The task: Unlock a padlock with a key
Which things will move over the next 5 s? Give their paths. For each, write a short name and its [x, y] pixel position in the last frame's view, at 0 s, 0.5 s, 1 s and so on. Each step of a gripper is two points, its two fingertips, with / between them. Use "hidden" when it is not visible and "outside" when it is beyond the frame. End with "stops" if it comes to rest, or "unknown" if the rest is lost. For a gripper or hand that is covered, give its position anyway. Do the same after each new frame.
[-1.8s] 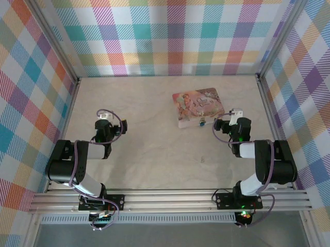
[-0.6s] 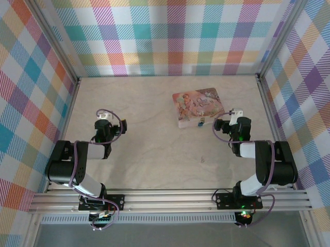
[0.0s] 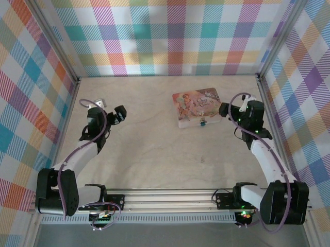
small silver key: [203, 160] [203, 160] [203, 160] hidden hidden [189, 137] [187, 135] hidden hidden hidden hidden
robot's left gripper: [105, 112]/[121, 106] [128, 120]/[141, 113] [142, 125]/[154, 119] [142, 124]/[155, 118] [143, 124]/[155, 118] [142, 124]/[155, 118] [142, 123]/[155, 117] [140, 122]/[153, 117] [138, 121]/[151, 115] stops
robot's right gripper: [226, 105]/[243, 109] [212, 126]/[226, 132] [201, 154]/[211, 157] [201, 159]/[207, 160] [202, 160]/[206, 160] [202, 159]/[204, 159] [201, 156]/[205, 157] [187, 135]/[192, 134] [184, 134]/[189, 130] [183, 130]/[187, 127] [183, 129]/[187, 127]

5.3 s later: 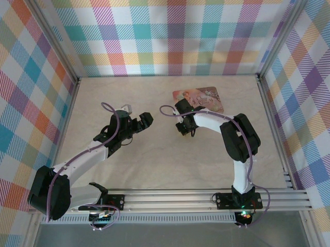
robot's left gripper: [137, 122]/[150, 116] [136, 121]/[149, 114] [147, 114]/[155, 106] [161, 104]/[163, 96] [173, 104]/[172, 96] [175, 105]/[175, 98] [176, 105]/[176, 99] [177, 106]/[177, 101] [177, 106]/[177, 103] [178, 106]/[178, 105] [174, 105]/[174, 105]
robot's right gripper: [184, 129]/[186, 127] [186, 128]/[187, 128] [185, 117]/[185, 117] [179, 105]/[180, 105] [172, 104]/[173, 104] [174, 103]/[174, 103] [177, 103]/[177, 103] [179, 104]/[179, 104] [181, 104]/[181, 104] [181, 105]/[182, 105] [190, 110]/[196, 112]

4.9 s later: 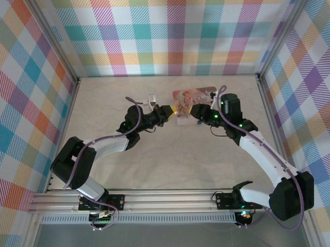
robot's right gripper: [190, 108]/[195, 111] [183, 115]/[186, 113] [176, 117]/[178, 115] [174, 116]/[175, 115] [174, 116]/[174, 115] [178, 115]/[178, 115] [176, 112]/[176, 112] [175, 114]/[176, 114] stops

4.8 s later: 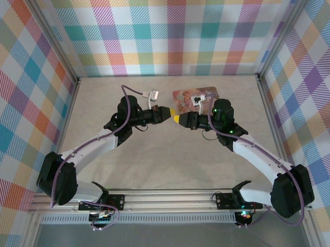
pink illustrated tin box: [197, 106] [197, 106] [197, 106] [197, 106] [197, 106] [196, 108] [191, 110] [184, 113] [176, 115] stops
small blue padlock: hidden hidden hidden hidden [200, 121] [197, 123] [191, 125] [181, 128] [170, 130] stops
small silver key: [174, 115] [175, 116] [177, 109] hidden hidden hidden hidden hidden hidden hidden hidden
robot's left gripper: [175, 111]/[175, 111] [175, 111]/[175, 111] [172, 102]/[177, 102] [179, 103]/[188, 104] [187, 110]/[195, 113] [184, 113]/[192, 117] [171, 117]/[180, 121] [155, 114]/[164, 116] [146, 120]/[160, 123] [153, 132]/[164, 135] [159, 131]/[169, 134]
robot's right gripper: [175, 116]/[176, 115] [175, 116]/[176, 116] [182, 119]/[182, 119] [212, 121]/[212, 121] [218, 123]/[219, 123] [218, 124]/[218, 124] [217, 124]/[217, 124] [204, 122]/[205, 122] [187, 123]/[187, 123] stops

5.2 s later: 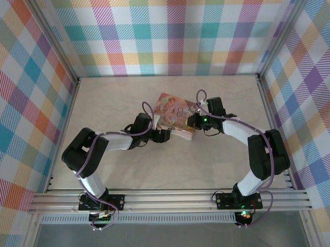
small blue padlock: [169, 131] hidden hidden hidden hidden hidden hidden hidden [178, 131] stops
robot's left gripper: [161, 130]/[170, 133] [167, 129]/[175, 132] [169, 130]/[175, 133] [170, 130]/[175, 132] [170, 130]/[175, 132] [171, 130]/[175, 131] [172, 130]/[175, 130] [175, 129]/[178, 128] [177, 129]/[180, 129] stops
robot's right gripper: [187, 122]/[187, 122] [187, 122]/[187, 122] [187, 122]/[187, 122] [187, 122]/[187, 122] [187, 123]/[188, 123] [187, 122]/[188, 122] [193, 119]/[193, 119] [190, 137]/[190, 137] [186, 138]/[187, 138] [184, 134]/[184, 134] [183, 133]/[184, 133]

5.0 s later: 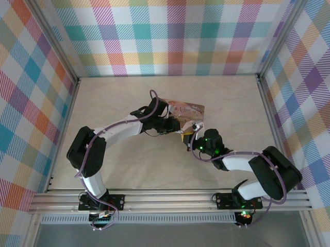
robot's right gripper: [183, 133]/[184, 133] [183, 133]/[183, 133] [183, 133]/[183, 133] [182, 132]/[183, 132] [182, 132]/[182, 131] [182, 131]/[182, 131] [181, 130]/[181, 130] [181, 129]/[181, 129] [181, 128]/[181, 128] [180, 126]/[180, 126] [180, 126]/[180, 126]

